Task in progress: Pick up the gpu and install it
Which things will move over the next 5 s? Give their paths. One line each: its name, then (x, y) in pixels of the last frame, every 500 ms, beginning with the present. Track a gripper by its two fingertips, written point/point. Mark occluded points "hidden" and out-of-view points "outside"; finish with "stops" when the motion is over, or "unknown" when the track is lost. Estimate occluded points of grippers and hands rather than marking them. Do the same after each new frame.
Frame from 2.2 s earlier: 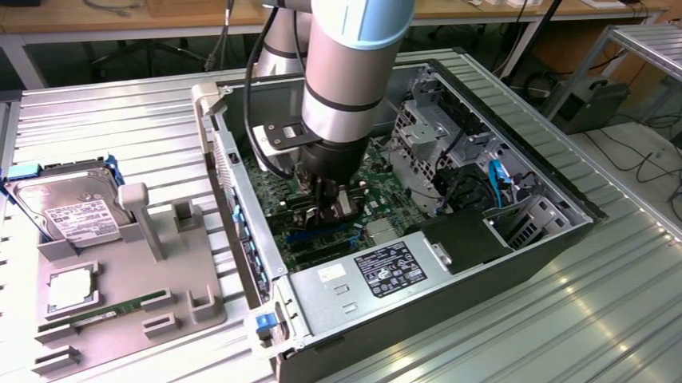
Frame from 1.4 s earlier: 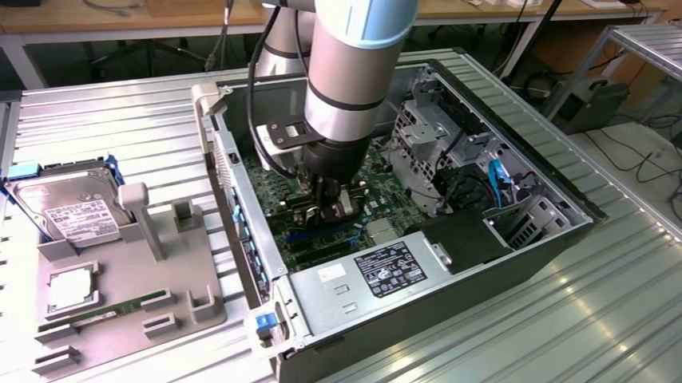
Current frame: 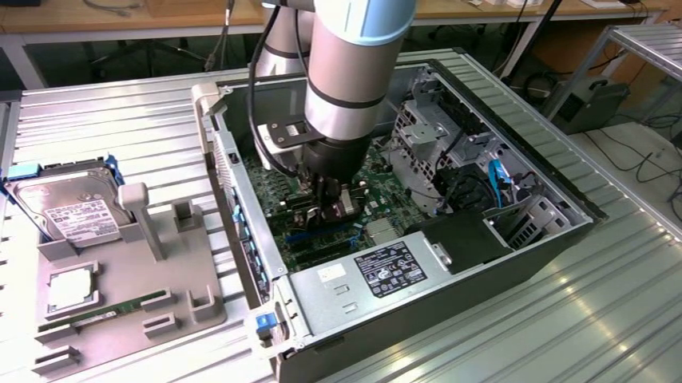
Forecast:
gripper: (372, 209)/(375, 218) (371, 208)/(375, 217) (371, 206)/(375, 215) (371, 206)/(375, 215) (370, 208)/(374, 216) (369, 209)/(373, 218) (369, 209)/(373, 218) (368, 207)/(373, 220) (367, 205)/(374, 221) (368, 201)/(375, 217) (370, 191)/(378, 207)

